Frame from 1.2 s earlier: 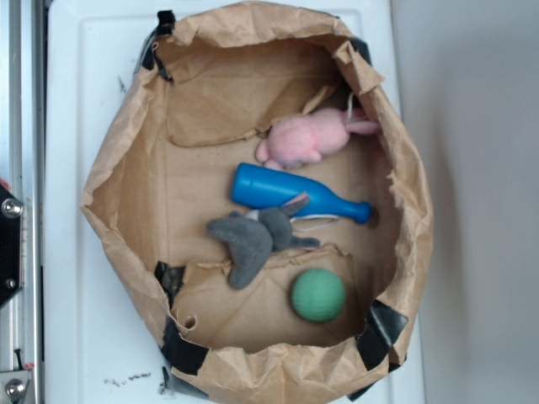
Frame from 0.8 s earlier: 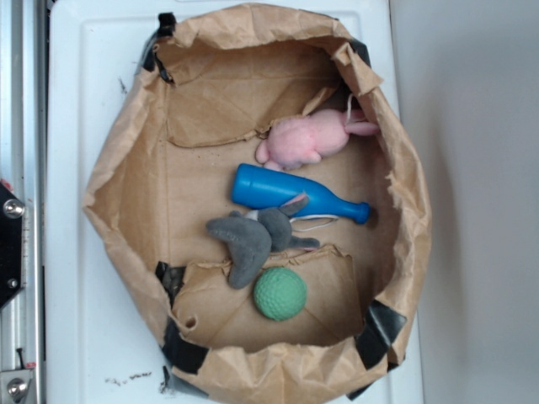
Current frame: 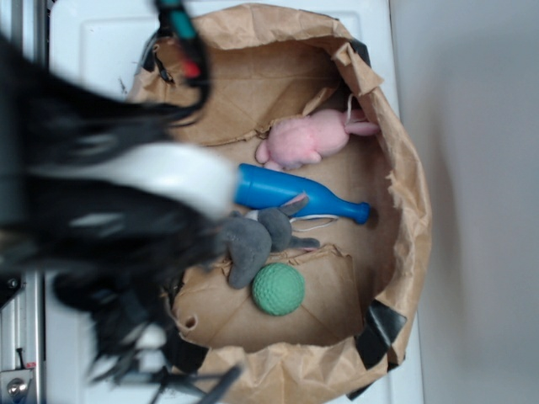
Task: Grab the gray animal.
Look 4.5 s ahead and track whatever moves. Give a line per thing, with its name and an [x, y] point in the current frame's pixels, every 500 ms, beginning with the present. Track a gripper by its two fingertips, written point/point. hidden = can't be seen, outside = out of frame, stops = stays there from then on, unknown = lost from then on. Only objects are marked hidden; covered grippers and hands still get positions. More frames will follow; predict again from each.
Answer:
gray plush bunny: [257, 238] [257, 238] [257, 238] [257, 238] hidden hidden hidden hidden [237, 224] [248, 185]
green ball: [278, 289] [278, 289] [278, 289] [278, 289] [280, 287] hidden hidden [305, 324] [313, 336] [305, 319]
black robot gripper: [139, 189]/[139, 282] [241, 164]/[241, 261] [246, 164]/[246, 261] [248, 178]/[248, 264] [253, 195]/[249, 271] [258, 213]/[251, 265] [255, 229]/[248, 260] [236, 232]/[232, 261] [227, 209]/[226, 242] [236, 168]/[236, 206]

